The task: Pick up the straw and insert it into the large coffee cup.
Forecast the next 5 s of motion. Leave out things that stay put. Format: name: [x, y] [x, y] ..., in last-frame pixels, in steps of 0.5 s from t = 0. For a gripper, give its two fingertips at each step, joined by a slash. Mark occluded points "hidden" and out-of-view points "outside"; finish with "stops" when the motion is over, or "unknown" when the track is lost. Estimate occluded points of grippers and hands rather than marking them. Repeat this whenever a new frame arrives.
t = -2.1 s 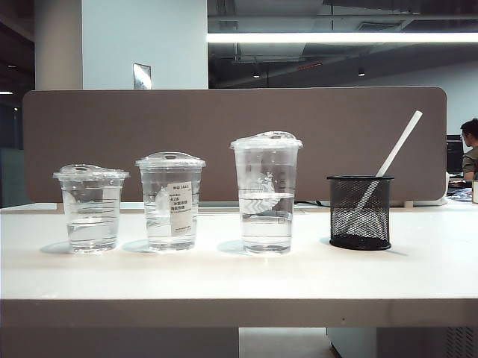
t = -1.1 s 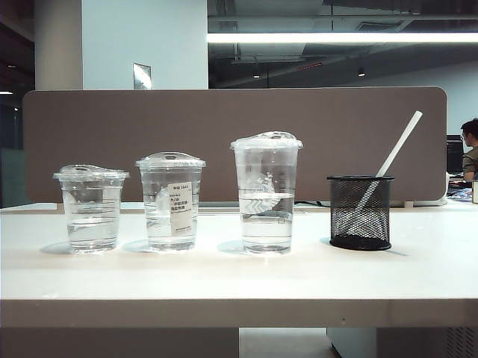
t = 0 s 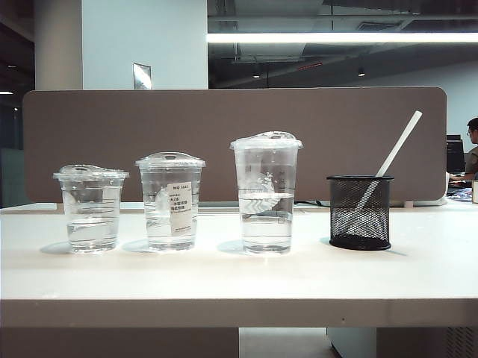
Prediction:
white straw: [379, 177] [379, 177] [379, 177] [379, 177] [379, 177] [379, 177] [379, 177] [379, 177] [379, 177] [378, 177] [361, 127]
black mesh pen holder: [360, 213] [360, 213] [360, 213] [360, 213] [360, 213] [360, 213] [360, 213] [360, 213] [360, 213] [360, 213] [348, 211]
robot's right gripper: outside outside outside outside [469, 129]/[471, 129] [442, 154]/[455, 155] [398, 151]/[425, 154] [386, 156]/[412, 158] [386, 158]/[394, 159] [389, 159]/[391, 159] [375, 96]/[377, 96]

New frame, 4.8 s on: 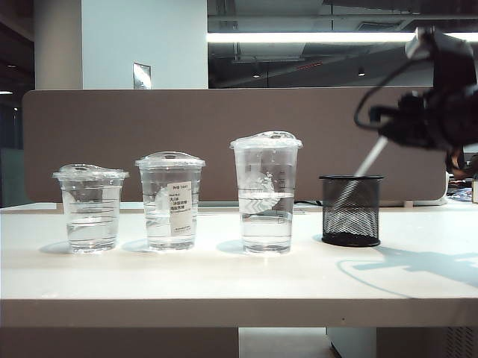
white straw: [367, 162] [353, 84] [313, 24] [303, 54] [285, 113] [272, 158] [270, 166] stops
robot's right gripper: [383, 137]/[386, 137] [366, 54]/[368, 55] outside [303, 11]/[305, 12] [305, 34]/[307, 35] [270, 37]/[310, 49] outside outside outside outside outside

